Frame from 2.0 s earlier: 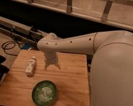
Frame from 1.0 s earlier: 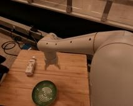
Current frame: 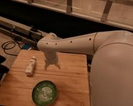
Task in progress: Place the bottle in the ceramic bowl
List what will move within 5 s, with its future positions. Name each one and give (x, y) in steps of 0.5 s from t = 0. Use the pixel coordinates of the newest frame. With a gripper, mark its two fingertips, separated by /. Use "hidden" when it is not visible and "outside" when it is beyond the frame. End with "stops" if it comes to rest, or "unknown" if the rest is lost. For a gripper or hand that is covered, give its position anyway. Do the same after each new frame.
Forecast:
robot's right gripper: (47, 69)/(60, 68) (45, 66)/(57, 64) (38, 59)/(50, 57) (31, 58)/(43, 56) (34, 59)/(46, 57) (29, 61)/(41, 58) (18, 61)/(30, 57) (18, 61)/(29, 57) (22, 63)/(33, 59) (19, 65)/(31, 62) (23, 64)/(34, 60)

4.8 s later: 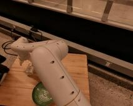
small white bottle: (31, 67) (31, 67) (30, 66) (28, 67) (28, 65) (30, 63) (35, 64) (39, 66) (37, 66) (37, 67) (41, 75)
robot's right gripper: (21, 65)/(32, 62) (24, 62)/(35, 59) (24, 65)/(35, 61) (23, 68)/(33, 64) (24, 68)/(31, 66) (27, 62)/(28, 62) (36, 62)/(37, 62) (38, 64)/(39, 64) (37, 65)/(38, 65) (36, 65)/(37, 64) (41, 71)/(42, 71)

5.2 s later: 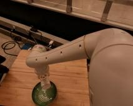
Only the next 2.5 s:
small white bottle: (44, 79) (41, 91) (40, 92) (41, 92) (43, 93) (46, 93)
robot's right gripper: (44, 76)/(45, 75) (41, 85)/(42, 85) (38, 87)/(40, 86) (33, 89)/(45, 84) (30, 90)/(48, 83) (30, 90)/(48, 83)

